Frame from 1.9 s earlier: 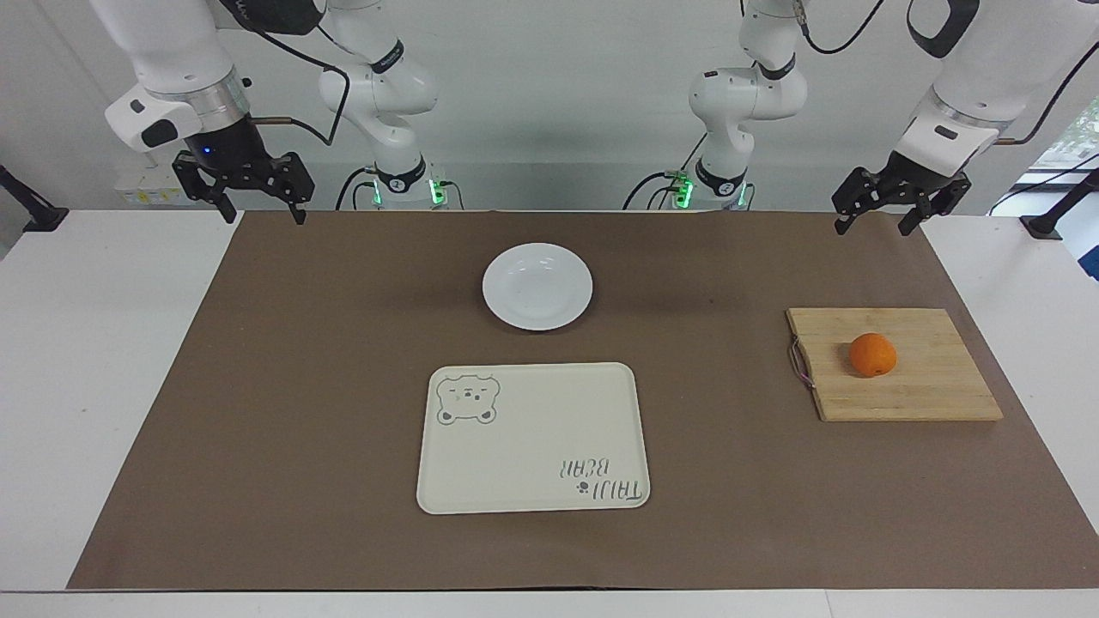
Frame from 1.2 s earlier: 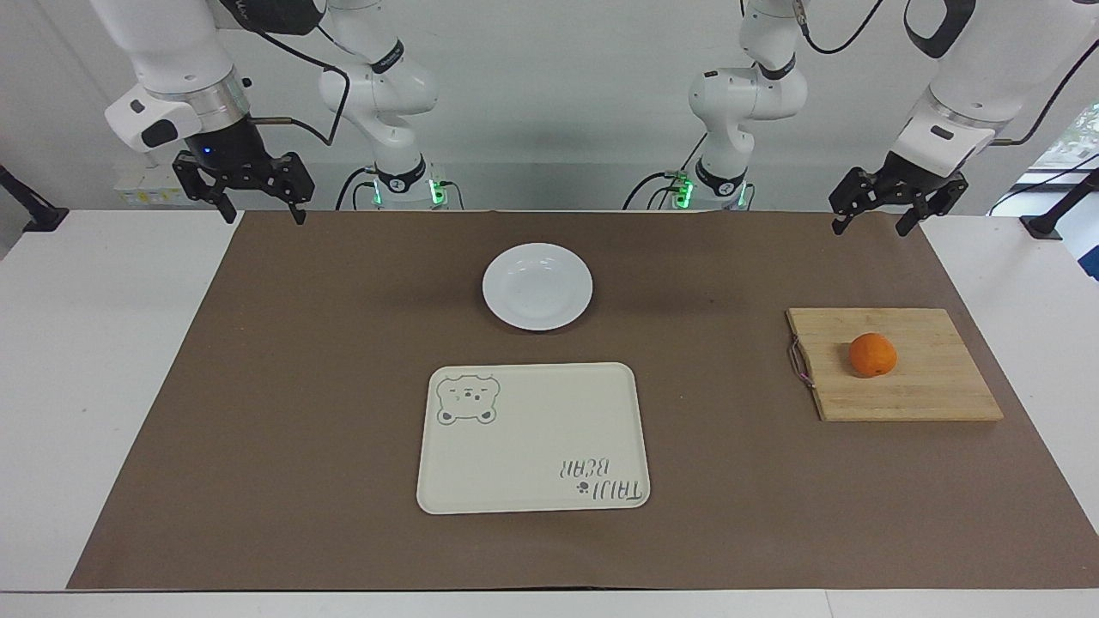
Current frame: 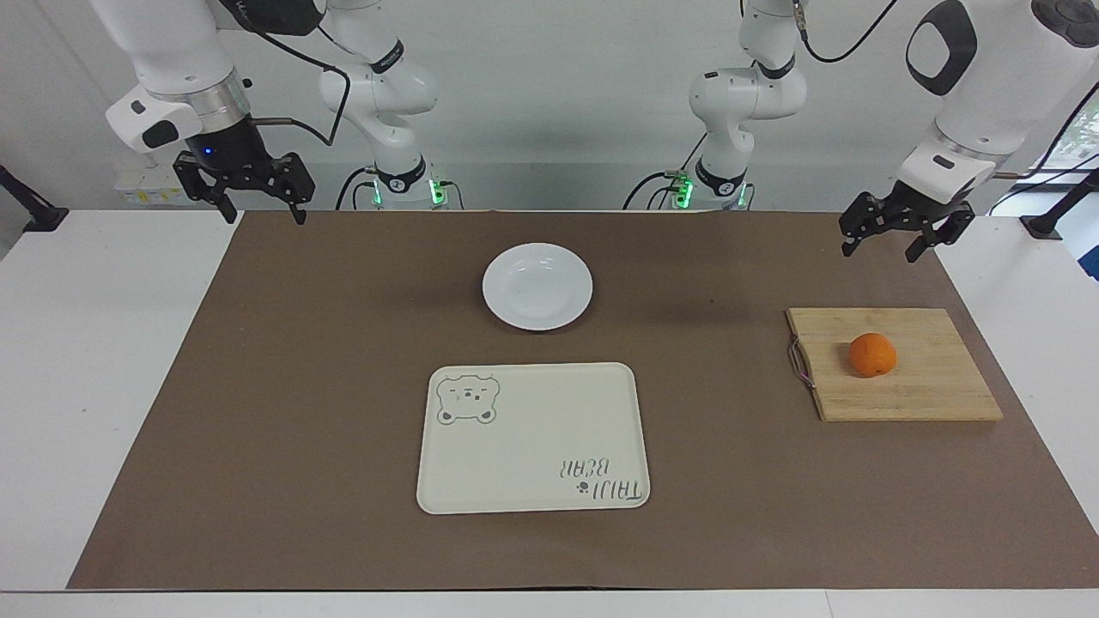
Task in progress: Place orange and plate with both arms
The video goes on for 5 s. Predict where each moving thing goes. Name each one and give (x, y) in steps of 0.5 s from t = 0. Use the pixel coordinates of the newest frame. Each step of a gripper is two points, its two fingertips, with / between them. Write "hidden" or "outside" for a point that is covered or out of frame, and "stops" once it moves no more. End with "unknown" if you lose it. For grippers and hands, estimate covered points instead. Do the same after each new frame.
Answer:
orange: (872, 355) (872, 355) (872, 355) (872, 355) (873, 355) (876, 355) (884, 351) (902, 322) (862, 272) (782, 258) (698, 261)
right gripper: (847, 256)/(910, 261) (869, 280)/(932, 289) (871, 316)/(929, 325) (867, 340)/(923, 349) (850, 353)/(903, 359) (850, 357)/(900, 359) (857, 353)/(909, 354) (870, 324)/(932, 321) (828, 276)/(893, 269) (751, 265)/(811, 256) (671, 266)/(725, 257)

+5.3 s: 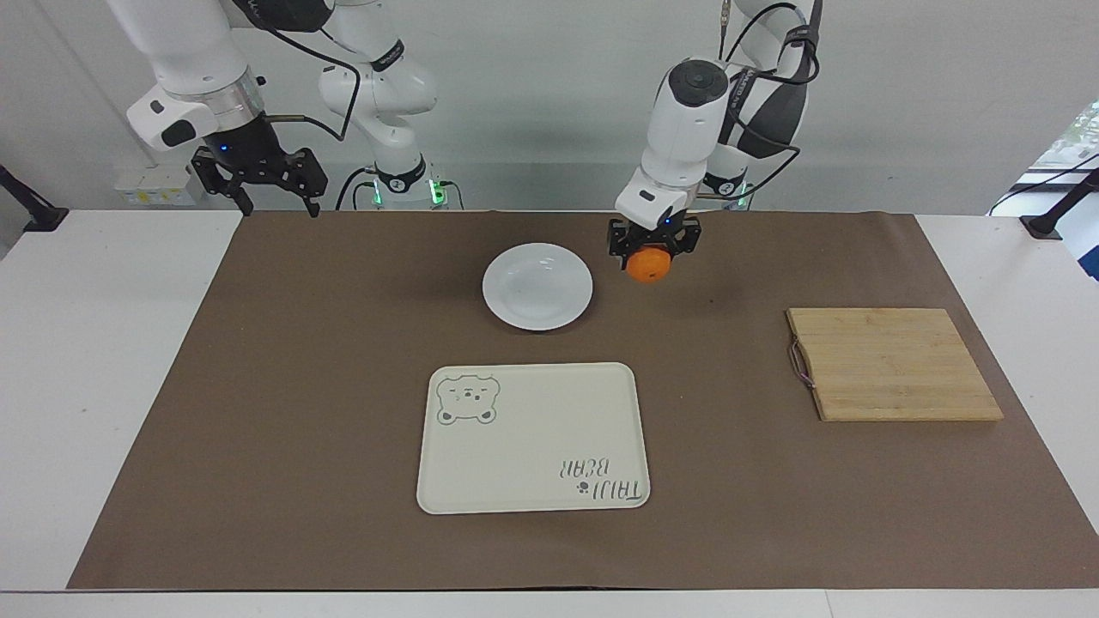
orange: (647, 263) (582, 270) (546, 279) (535, 285) (536, 284) (538, 283) (538, 283) (538, 283) (538, 283) (538, 283) (543, 293)
left gripper: (247, 215)/(314, 216) (247, 215)/(314, 216) (247, 215)/(314, 216) (247, 215)/(314, 216) (262, 217)/(325, 215) (280, 222)/(339, 217) (329, 251)/(381, 242) (399, 293)/(438, 279) (439, 298)/(473, 281) (480, 296)/(506, 279) (494, 295)/(510, 283)
right gripper: (623, 266)/(673, 258) (560, 275)/(604, 267) (526, 283)/(567, 276) (518, 286)/(565, 283) (605, 291)/(659, 288) (682, 293)/(741, 292) (751, 285)/(812, 287) (839, 272)/(901, 277) (841, 253)/(903, 256) (840, 235)/(903, 237) (839, 236)/(903, 237)

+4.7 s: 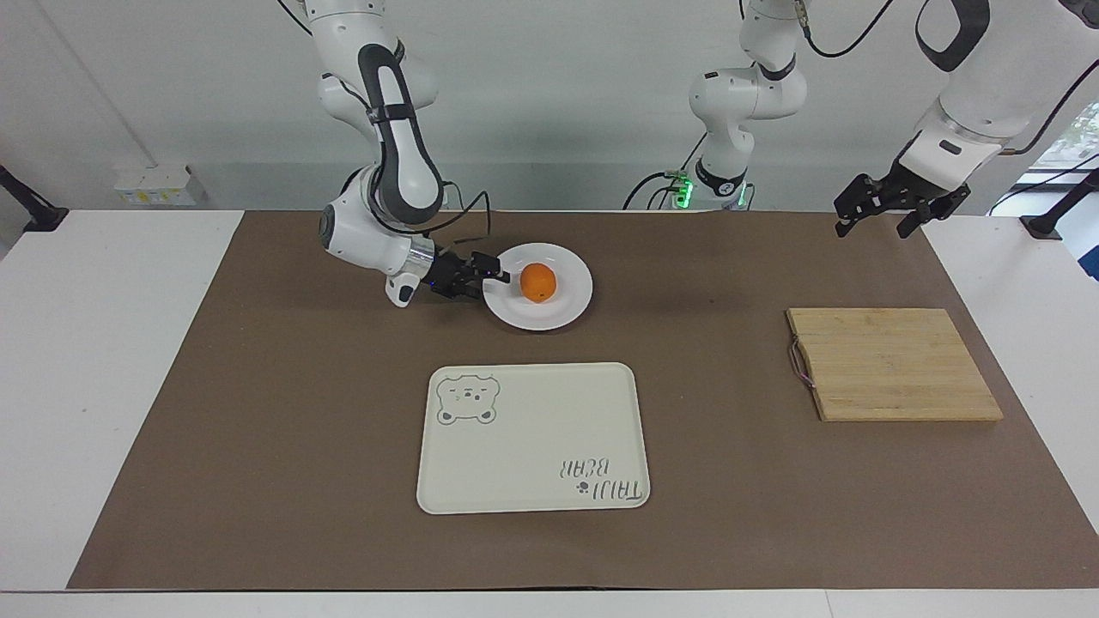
orange: (538, 283) (547, 302) (554, 312) (556, 318) (557, 358) (558, 409) (552, 426) (542, 429) (523, 427) (518, 426) (512, 417)
white plate: (538, 287) (543, 288) (545, 291) (543, 300) (548, 337) (550, 386) (543, 403) (532, 407) stops
left gripper: (488, 294)/(510, 278) (499, 296)/(510, 288) (503, 299)/(508, 296) (500, 308)/(506, 304) (499, 344)/(506, 340) (499, 390)/(506, 386) (494, 406)/(501, 403) (474, 411)/(487, 405) (425, 413)/(467, 396) (384, 395)/(435, 382) (311, 310)/(371, 308)

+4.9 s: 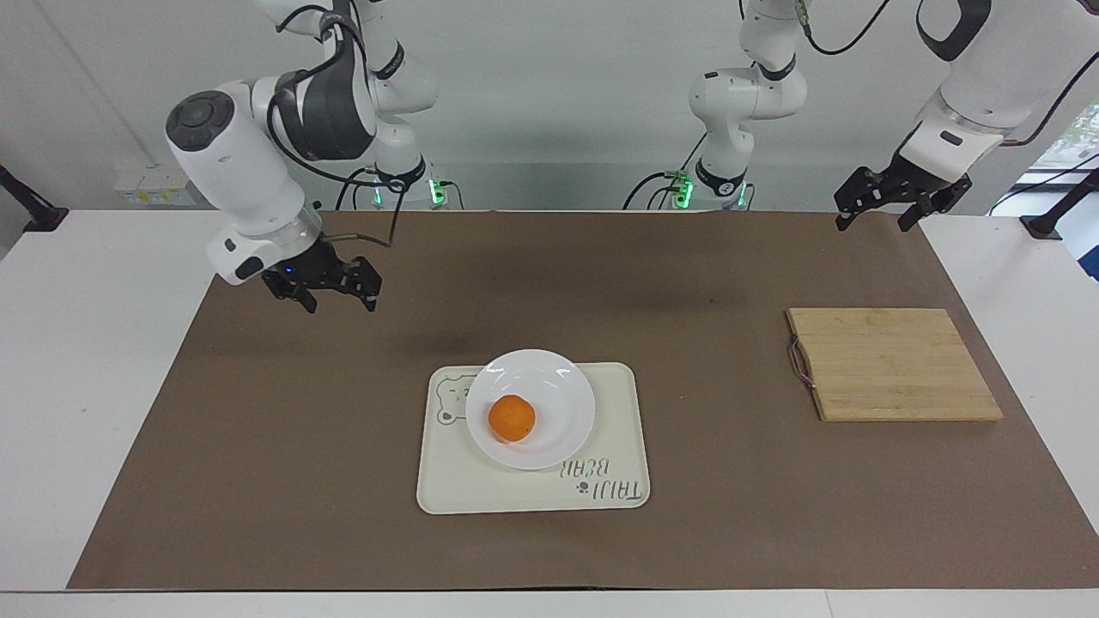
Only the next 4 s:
left gripper: (313, 311)/(373, 309) (296, 298)/(355, 298) (258, 270)/(319, 272) (221, 222)/(287, 225) (222, 196)/(291, 199) (234, 196)/(302, 198) (234, 200)/(302, 203) stops

